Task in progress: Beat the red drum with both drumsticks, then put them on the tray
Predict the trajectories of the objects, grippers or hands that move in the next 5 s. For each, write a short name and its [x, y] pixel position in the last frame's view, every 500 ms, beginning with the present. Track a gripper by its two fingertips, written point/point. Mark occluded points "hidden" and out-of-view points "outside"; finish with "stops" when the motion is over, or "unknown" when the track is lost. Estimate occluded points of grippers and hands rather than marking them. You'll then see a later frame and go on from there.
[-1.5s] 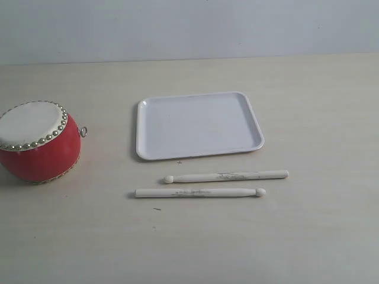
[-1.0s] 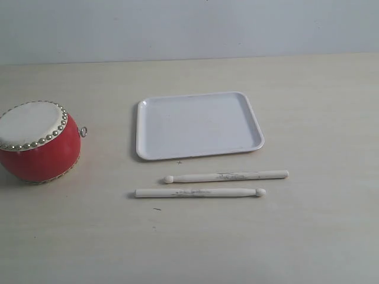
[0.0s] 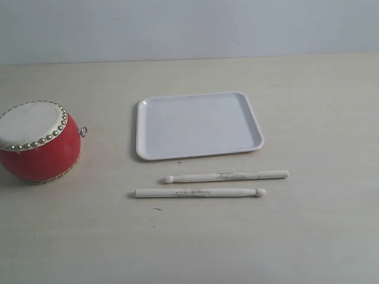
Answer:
robot's left gripper: outside outside outside outside outside outside [28, 32]/[29, 33] [149, 110]/[149, 111] [168, 164]/[169, 167] [172, 179]/[175, 192] [187, 173]/[191, 194]

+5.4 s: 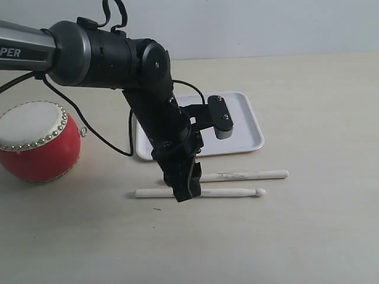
white wooden drumstick: [200, 193] [198, 202] [197, 204] [197, 205] [197, 210] [195, 207] [194, 205] [205, 166] [214, 120] hidden hidden
robot's left gripper: [191, 175]/[194, 195] [188, 190]/[191, 210] [188, 190]/[191, 209] [188, 193]/[193, 213] [194, 202]/[197, 220] [193, 206]/[194, 215] [190, 211]/[191, 220] [200, 181]/[202, 191] [202, 95]/[208, 105] outside/[114, 8] outside

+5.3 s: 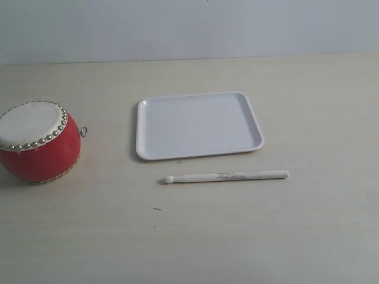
robot's left gripper: outside outside outside outside outside outside outside outside outside outside [17, 141]/[27, 144]

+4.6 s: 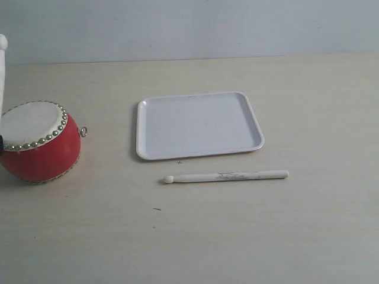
white wooden drumstick: [1, 106] [8, 110] [16, 114] [23, 118] [23, 117] [25, 120] [28, 124] stops
robot's left gripper: outside/[3, 146] [19, 135]/[29, 139] [22, 121]/[31, 126] [25, 128]/[34, 133] [25, 127]/[34, 131] [29, 131]/[37, 136] [30, 132]/[39, 137] stops
robot's right gripper: outside outside [356, 52]/[357, 52] [232, 92]/[232, 92] [235, 146]/[235, 146] [221, 161]/[223, 134] [256, 184]/[256, 157] [247, 182]/[249, 158] [245, 186]/[248, 164] [243, 184]/[245, 167] [245, 187]/[246, 179]

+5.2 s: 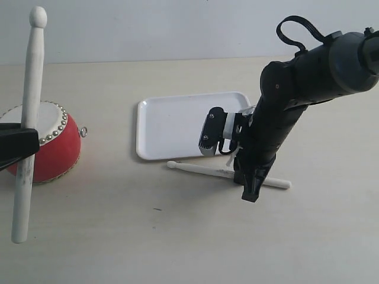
white wooden drumstick: [28, 124] [28, 124] [28, 124] [11, 98] [7, 51] hidden [13, 89] [15, 95] [16, 103] [13, 120] [13, 94]
white wooden drumstick: [229, 175] [229, 201] [171, 155] [140, 94] [102, 63] [103, 88] [105, 94] [108, 95] [115, 92] [119, 89] [120, 110]
robot's left gripper: [31, 134]/[39, 139] [31, 134]/[39, 139] [30, 133]/[39, 138] [11, 122]/[22, 127] outside outside outside outside outside outside outside
robot's right gripper: [245, 187]/[246, 180] [240, 203]/[242, 195] [182, 174]/[185, 167] [143, 108]/[150, 105] [112, 77]/[119, 68] [121, 98]/[126, 89] [122, 96]/[123, 85] [127, 98]/[127, 87] [136, 94]/[136, 84] [136, 94]/[137, 84] [131, 100]/[132, 90]

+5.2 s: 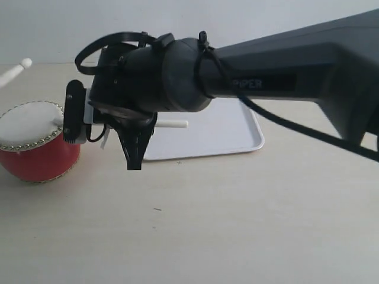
white wooden drumstick: [13, 73] [11, 112] [8, 81] [3, 59] [4, 74] [5, 85] [39, 79] [81, 68] [118, 62] [140, 69] [149, 77]
white wooden drumstick: [121, 122] [104, 55] [113, 86] [117, 98] [115, 91] [116, 103] [134, 75] [156, 36] [169, 36] [180, 62] [187, 79]
robot's left gripper: outside outside outside outside outside outside outside [51, 107]/[60, 109] [120, 61]/[126, 60] [141, 87]/[147, 85] [150, 98]/[155, 95]
robot's right gripper: [140, 126]/[141, 116] [125, 62]/[128, 51] [133, 91]/[135, 82] [140, 123]/[142, 114] [131, 60]/[134, 49] [136, 98]/[137, 88] [125, 126]/[123, 116] [159, 33]/[163, 22] [188, 47]/[195, 40] [184, 80]/[191, 75] [196, 100]/[201, 95]

